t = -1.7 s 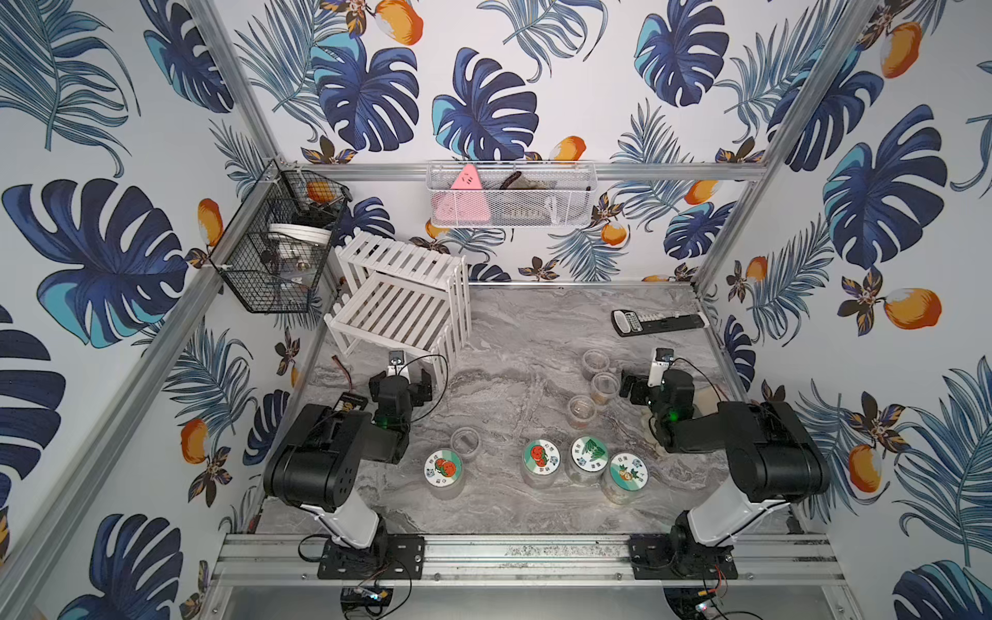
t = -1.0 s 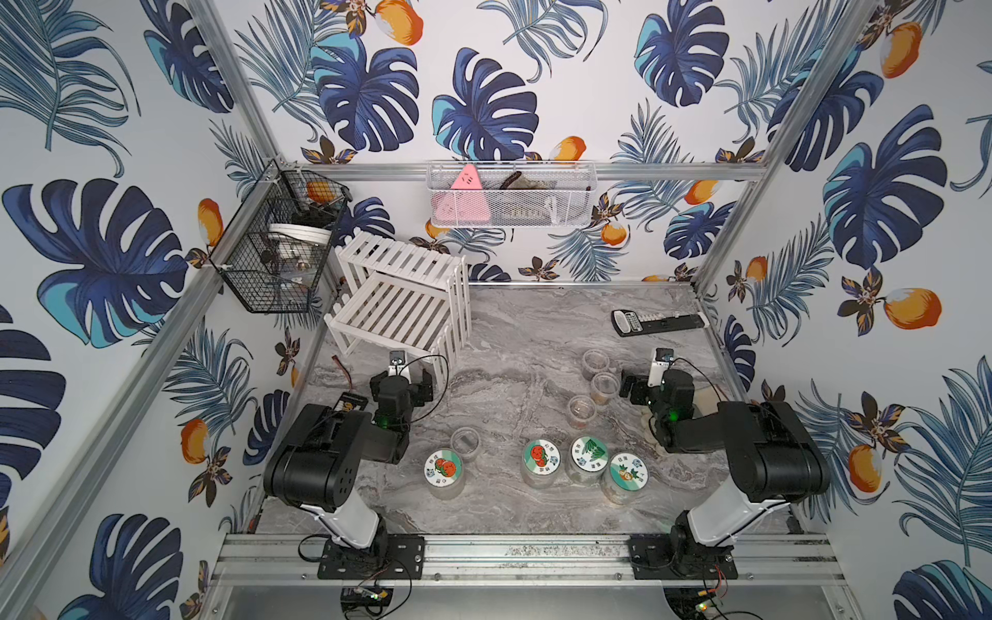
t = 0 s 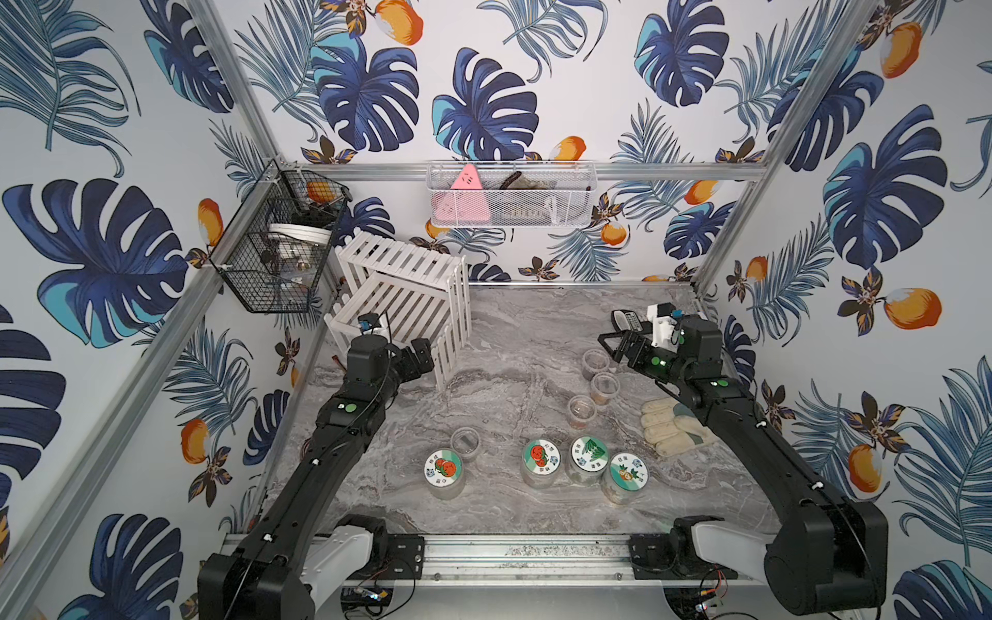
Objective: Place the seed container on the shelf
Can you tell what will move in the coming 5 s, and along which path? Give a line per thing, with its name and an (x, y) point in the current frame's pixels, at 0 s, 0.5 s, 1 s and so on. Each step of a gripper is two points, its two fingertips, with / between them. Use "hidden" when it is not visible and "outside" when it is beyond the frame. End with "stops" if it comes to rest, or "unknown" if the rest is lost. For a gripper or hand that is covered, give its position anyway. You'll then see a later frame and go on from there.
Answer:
white slatted shelf: (400, 301) (400, 301) (409, 306) (439, 318) (464, 327) (469, 329) (476, 328) (510, 327) stops
robot's left gripper: (391, 354)/(428, 342) (433, 338)/(470, 337) (444, 347)/(478, 349) (498, 355)/(530, 365) (516, 350)/(554, 362) (388, 355)/(430, 343) (412, 362)/(445, 348) (447, 362)/(479, 355) (447, 367)/(482, 361) (437, 368)/(475, 363) (450, 383)/(487, 386)
robot's right gripper: (599, 338)/(623, 350) (569, 358)/(594, 365) (569, 363)/(595, 370) (571, 361)/(598, 368) (568, 354)/(596, 362) (512, 352)/(543, 354) (509, 356)/(539, 359) (540, 357)/(569, 363) (548, 356)/(572, 365) (576, 338)/(606, 347) (599, 351)/(630, 361)

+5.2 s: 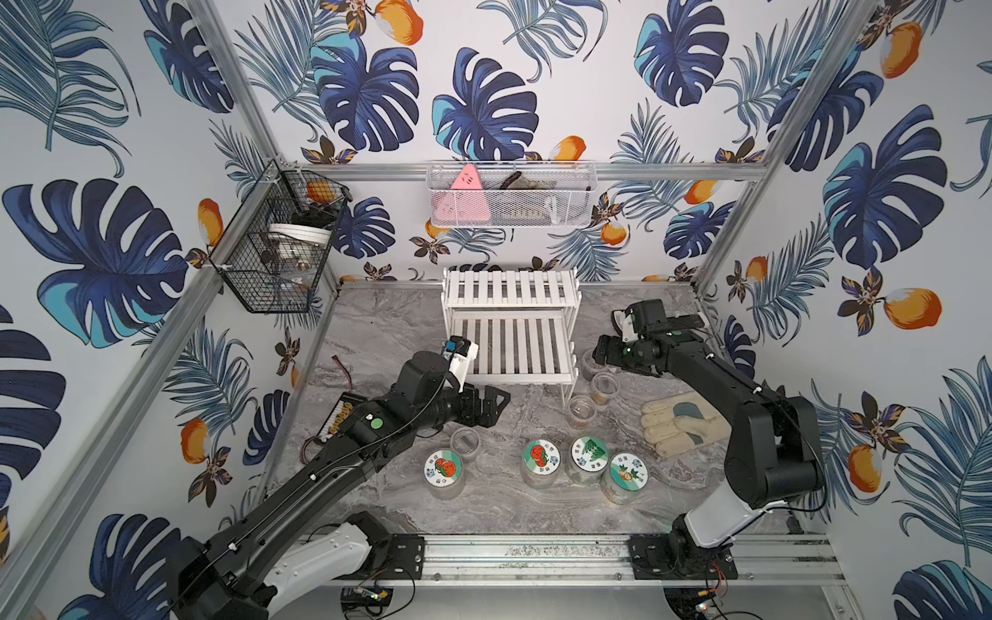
clear container with reddish seeds: (597, 363) (597, 363) (597, 363) (626, 372) (625, 372) (625, 371) (628, 370) (635, 369) hidden hidden hidden
robot's left gripper: (474, 389)/(510, 397) (501, 392)/(539, 408) (503, 389)/(541, 405) (518, 396)/(556, 414) (535, 398)/(573, 419) (543, 398)/(582, 422) (541, 396)/(579, 421) (574, 394)/(614, 420) (591, 389)/(631, 413) stops
robot's right gripper: (593, 355)/(624, 362) (580, 355)/(608, 360) (586, 358)/(613, 362) (619, 359)/(645, 369) (612, 358)/(644, 369) (614, 358)/(647, 364) (614, 365)/(644, 366) (624, 363)/(649, 369) (630, 362)/(660, 373) (623, 368)/(652, 373) (623, 364)/(652, 370)

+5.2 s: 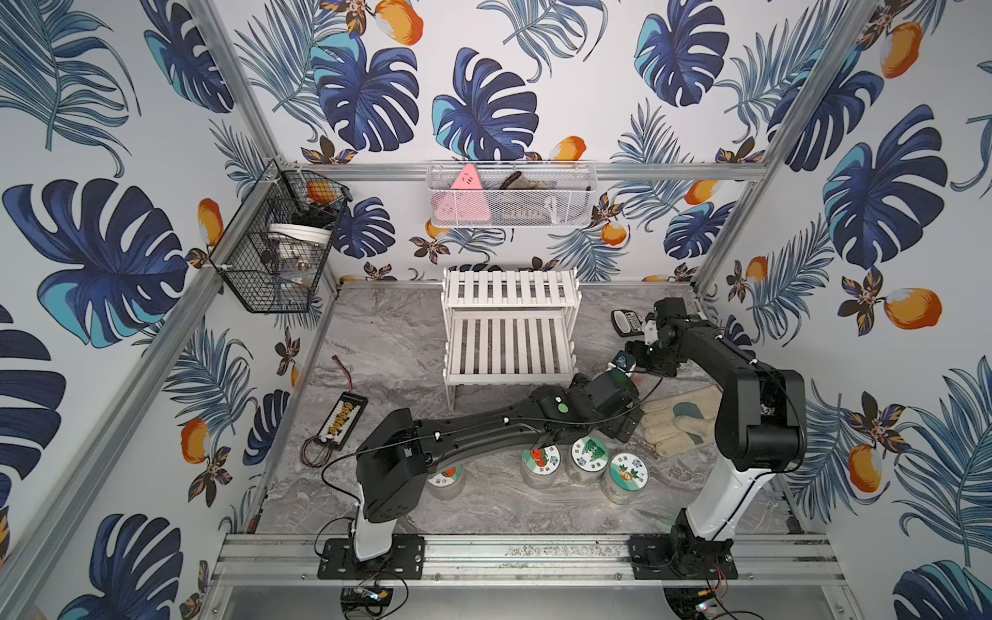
clear container with reddish seeds: hidden (640, 361) (637, 343) (600, 328) (575, 305) (567, 292) (565, 287) (563, 282) stops
robot's left gripper: (594, 388)/(634, 414) (594, 386)/(634, 412) (571, 367)/(613, 388) (525, 343)/(568, 353) (503, 332)/(546, 339) (505, 330)/(548, 336) stops
robot's right gripper: (623, 365)/(651, 370) (627, 359)/(654, 365) (628, 337)/(656, 344) (593, 322)/(622, 324) (563, 301)/(594, 299) (555, 287)/(585, 285) (551, 284)/(582, 282) (546, 273)/(576, 272) (541, 272)/(572, 271) (544, 271)/(576, 271) (546, 270)/(581, 272)

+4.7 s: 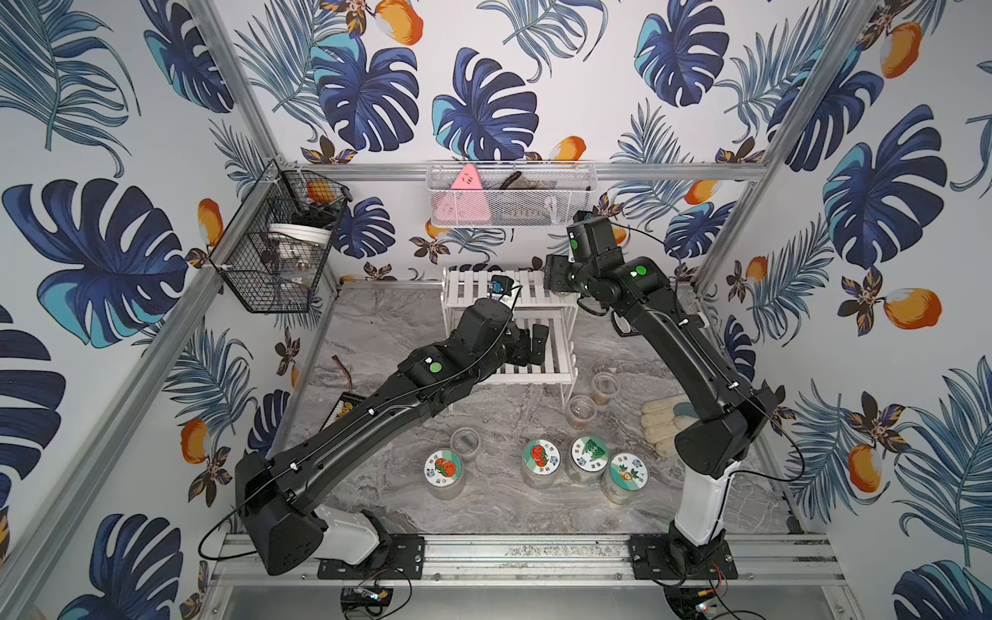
robot's left gripper: (503, 323)/(547, 330) (504, 323)/(548, 329) (505, 323)/(548, 330) (504, 323)/(548, 330) (508, 326)/(552, 333) (514, 329)/(557, 337) (543, 363)/(584, 379) (555, 395)/(595, 415) stops
robot's right gripper: (546, 269)/(578, 271) (547, 268)/(582, 270) (548, 266)/(579, 268) (545, 266)/(578, 268) (549, 263)/(585, 265) (551, 265)/(587, 267) (616, 314)/(650, 323) (614, 368)/(645, 380) (599, 378)/(630, 391) (590, 377)/(622, 384) (590, 383)/(621, 388)

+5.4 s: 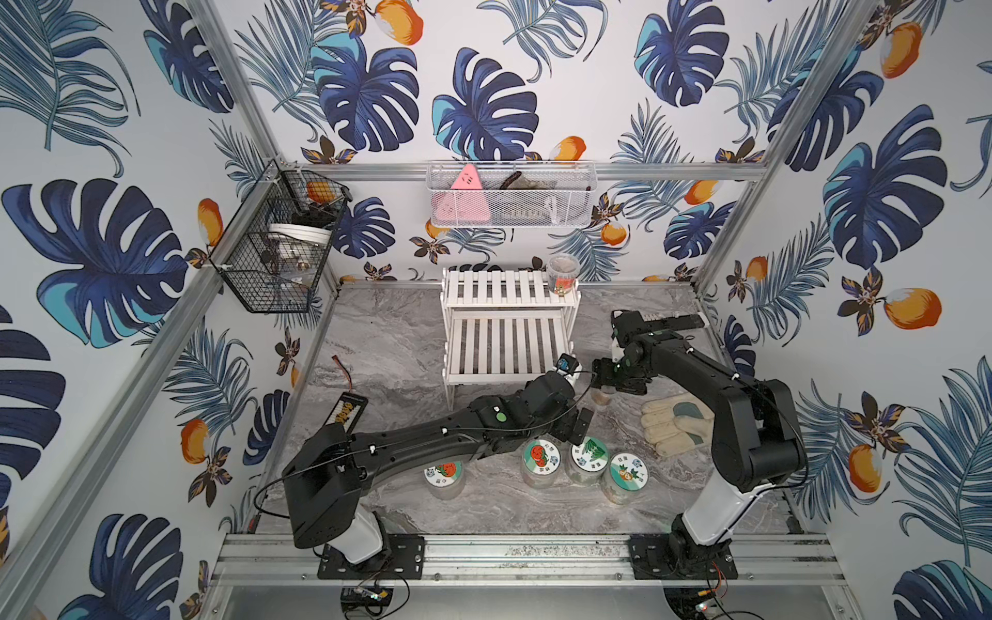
clear container with tan seeds: (605, 388) (606, 385) (607, 382) (598, 387) (581, 396) (567, 403) hidden hidden hidden hidden hidden
robot's left gripper: (553, 396)/(591, 417) (553, 396)/(591, 417) (552, 396)/(591, 417) (542, 388)/(582, 409) (514, 393)/(551, 421) (494, 396)/(532, 421) (465, 405)/(506, 413) stops
robot's right gripper: (591, 385)/(621, 390) (593, 385)/(620, 389) (596, 380)/(624, 384) (600, 370)/(630, 375) (567, 392)/(596, 390) (548, 409)/(578, 404) (529, 429)/(561, 417) (519, 418)/(553, 408) (519, 414)/(551, 405) (520, 413)/(549, 405) (523, 407)/(552, 400)

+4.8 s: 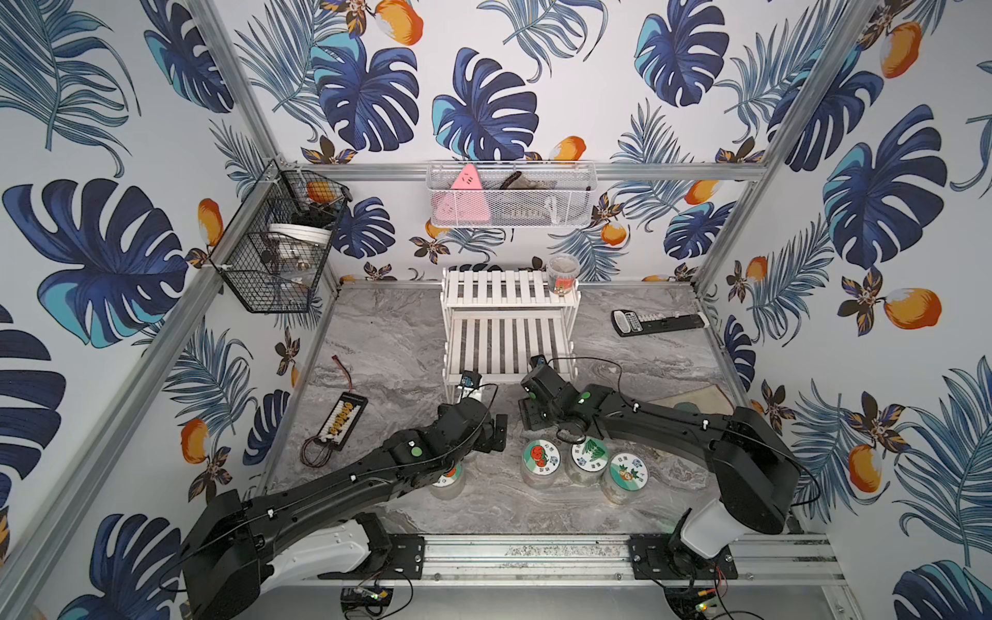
robot's left gripper: (466, 410)/(506, 418) (459, 399)/(501, 409) (473, 378)/(514, 393) (471, 351)/(516, 366) (469, 332)/(513, 341) (466, 324)/(510, 332) (462, 322)/(505, 329) (462, 318)/(506, 325) (480, 285)/(525, 292) (488, 274)/(533, 277) (500, 279)/(542, 287)
robot's right gripper: (523, 410)/(551, 403) (526, 397)/(555, 389) (527, 365)/(559, 354) (515, 325)/(550, 313) (517, 298)/(550, 289) (513, 285)/(545, 277) (505, 280)/(537, 273) (501, 276)/(539, 268) (547, 268)/(588, 265) (573, 317)/(609, 321) (566, 329)/(600, 333)

